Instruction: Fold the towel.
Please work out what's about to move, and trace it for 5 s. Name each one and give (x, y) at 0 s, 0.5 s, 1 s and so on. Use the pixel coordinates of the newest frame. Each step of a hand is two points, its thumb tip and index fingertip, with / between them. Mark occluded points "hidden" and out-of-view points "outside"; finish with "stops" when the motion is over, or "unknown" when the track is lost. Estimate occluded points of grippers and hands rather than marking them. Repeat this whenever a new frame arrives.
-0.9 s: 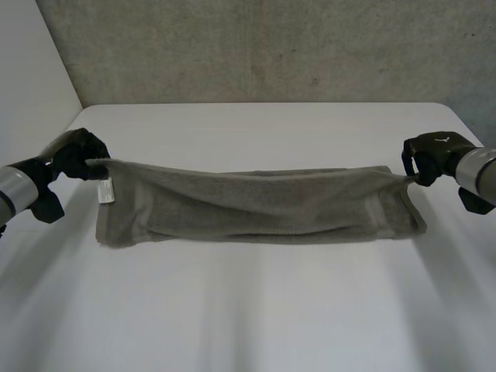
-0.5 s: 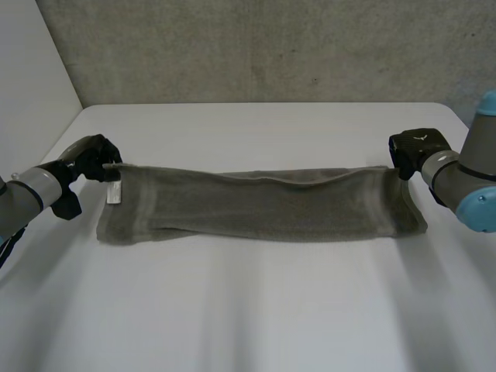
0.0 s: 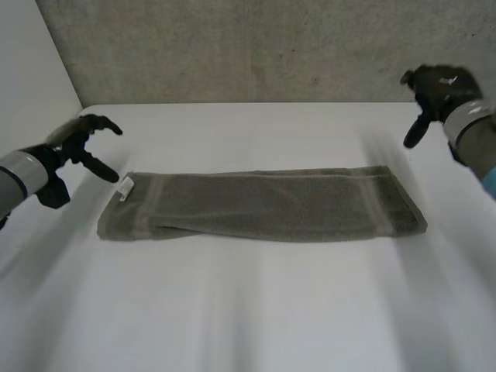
gray towel: (264, 205) (264, 205) (284, 210) (304, 215) (268, 217) (257, 217) (257, 218) (281, 225) (275, 225) (268, 232) (268, 232)
left hand: (115, 179)/(120, 133) (105, 236)/(124, 185) (108, 232)/(126, 182) (112, 229)/(128, 178) (136, 222)/(150, 169) (192, 228)/(212, 180) (200, 254)/(218, 222) (188, 270)/(212, 238) (186, 215)/(205, 150) (202, 205)/(215, 147) (236, 244)/(247, 191)
right hand: (408, 144)/(403, 81) (397, 236)/(374, 191) (424, 211)/(405, 174) (450, 186)/(436, 157) (287, 221)/(277, 193) (321, 251)/(297, 197) (336, 247)/(320, 210) (365, 250)/(354, 226) (271, 229)/(250, 204) (298, 235)/(267, 167) (298, 258)/(281, 199)

